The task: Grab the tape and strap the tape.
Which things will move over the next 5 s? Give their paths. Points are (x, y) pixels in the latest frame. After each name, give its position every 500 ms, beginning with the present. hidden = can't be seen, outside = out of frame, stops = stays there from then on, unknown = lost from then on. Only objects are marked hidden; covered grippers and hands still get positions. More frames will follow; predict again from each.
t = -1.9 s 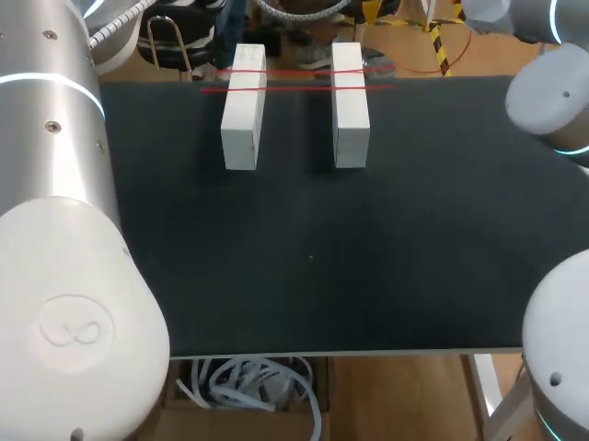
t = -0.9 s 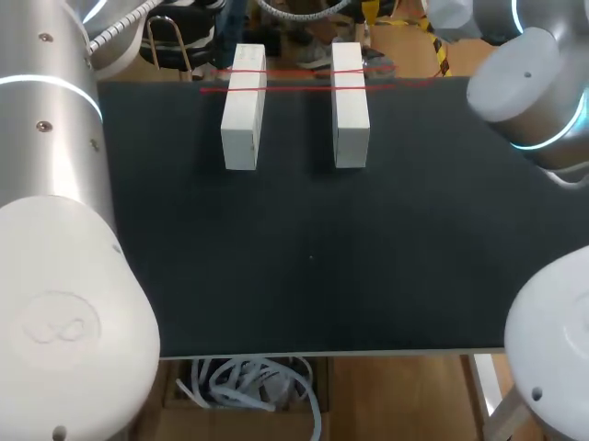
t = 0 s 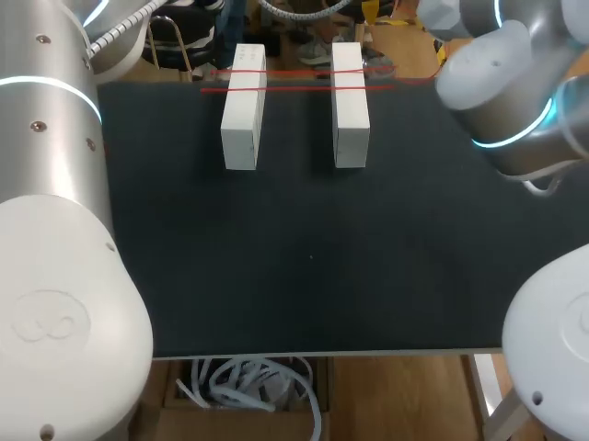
robot's right gripper: (424, 18) (426, 34) (420, 30) (418, 24) (414, 24) (412, 24) (406, 22) (409, 20) (410, 22) (407, 22) (404, 23)

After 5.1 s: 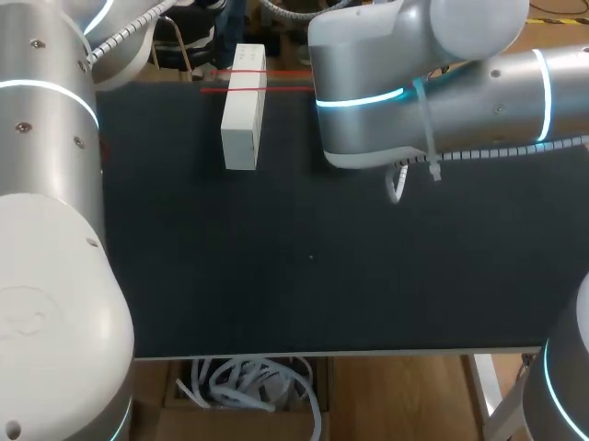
robot's right gripper: (403, 23) (397, 21) (392, 21) (391, 21) (390, 20) (388, 18) (388, 18) (386, 20) (390, 25) (413, 40) (443, 36)

